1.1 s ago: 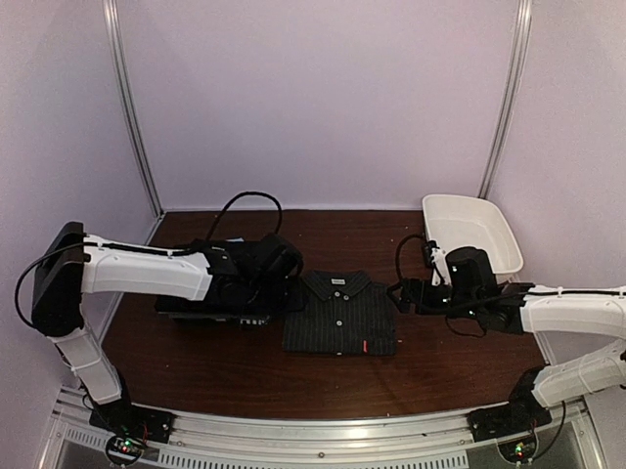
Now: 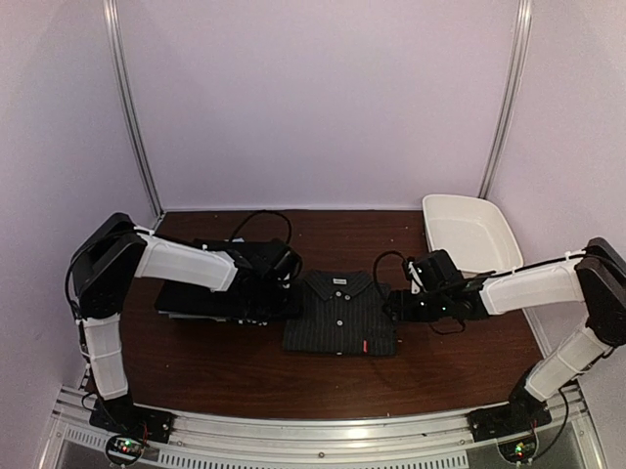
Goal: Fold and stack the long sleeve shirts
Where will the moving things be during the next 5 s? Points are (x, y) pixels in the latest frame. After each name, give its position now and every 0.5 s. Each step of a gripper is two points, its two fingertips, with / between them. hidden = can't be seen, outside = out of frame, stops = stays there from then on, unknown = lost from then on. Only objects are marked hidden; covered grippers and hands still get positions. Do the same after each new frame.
dark pinstriped folded shirt: (340, 315) (347, 315) (351, 313) (346, 289) (290, 263) (245, 264) (216, 273) stops
robot's left gripper: (291, 313)/(303, 312) (301, 314)/(308, 313) (311, 307)/(312, 307) (317, 277)/(318, 277) (260, 243)/(261, 243) (195, 239)/(196, 239) (177, 264)/(177, 264) (169, 271)/(176, 269) (152, 256)/(173, 250) (203, 231)/(234, 226) (285, 263)/(321, 265)
robot's right gripper: (384, 308)/(405, 309) (384, 314)/(397, 315) (389, 315)/(390, 315) (384, 282)/(385, 282) (329, 257)/(330, 257) (263, 249)/(264, 249) (252, 265)/(254, 265) (267, 280)/(277, 282) (283, 257)/(302, 260) (315, 227)/(355, 230) (353, 225)/(393, 231)

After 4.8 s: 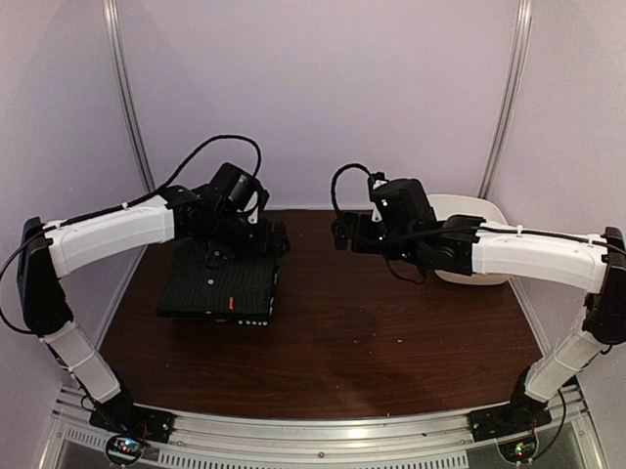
dark pinstriped folded shirt: (219, 275) (219, 275) (219, 275) (218, 275) (186, 279) (159, 284) (152, 285) stops
stack of folded shirts: (217, 283) (217, 283) (217, 283) (216, 283) (187, 287) (162, 292) (155, 293) stops
robot's left gripper: (252, 248)/(288, 248) (301, 268)/(335, 271) (295, 280)/(328, 283) (286, 283)/(318, 284) (253, 285)/(285, 284) (214, 296)/(247, 292) (219, 286)/(251, 284) (264, 248)/(294, 251) (264, 210)/(294, 214) (253, 215)/(283, 219) (247, 214)/(279, 217)
robot's right gripper: (334, 226)/(374, 230) (378, 221)/(416, 230) (401, 210)/(437, 223) (401, 216)/(437, 228) (398, 216)/(434, 229) (390, 222)/(426, 233) (388, 225)/(425, 236) (409, 218)/(442, 234) (440, 204)/(472, 222) (435, 211)/(471, 224) (429, 215)/(466, 227)

